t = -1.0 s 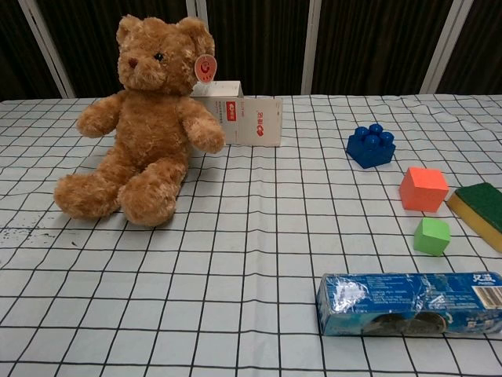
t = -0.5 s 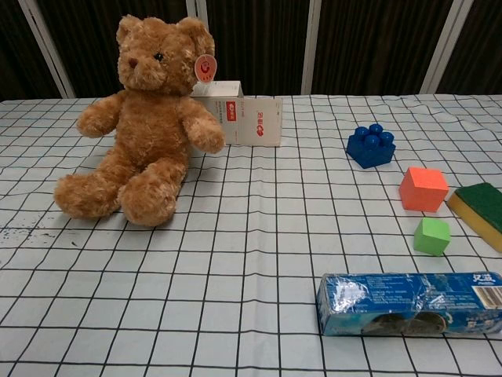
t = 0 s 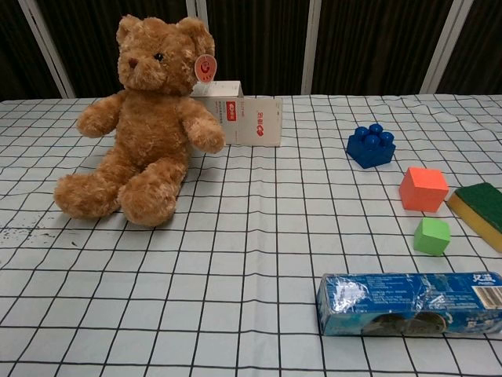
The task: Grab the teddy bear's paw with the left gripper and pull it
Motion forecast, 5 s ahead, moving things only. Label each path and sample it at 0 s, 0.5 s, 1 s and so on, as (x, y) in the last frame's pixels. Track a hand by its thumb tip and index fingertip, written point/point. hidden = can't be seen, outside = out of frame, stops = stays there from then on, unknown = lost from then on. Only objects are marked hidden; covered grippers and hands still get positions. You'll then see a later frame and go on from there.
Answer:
brown teddy bear: (146, 126) (146, 126) (146, 126) (146, 126) (146, 126) (146, 126) (146, 126) (146, 126) (147, 126) (151, 124) (158, 123)
robot hand with orange thumb: outside outside outside outside (62, 127)/(57, 110) (87, 127)/(79, 111) (97, 126)/(87, 109) (105, 129)/(92, 110) (105, 128)/(91, 109) (104, 115)/(87, 99) (113, 108)/(96, 88)

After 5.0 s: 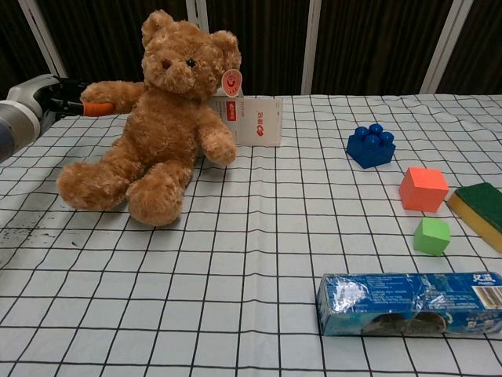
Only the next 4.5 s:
brown teddy bear: (158, 123) (145, 125) (154, 123) (137, 125) (149, 124) (143, 124) (142, 125) stops
robot hand with orange thumb: (113, 108)/(96, 88) (95, 124)/(82, 105) (99, 105)/(85, 85) (86, 127)/(74, 108) (99, 117)/(85, 97) (89, 115)/(76, 94) (102, 130)/(83, 104) (83, 123)/(58, 77) (41, 127)/(30, 84) (43, 130)/(33, 88)

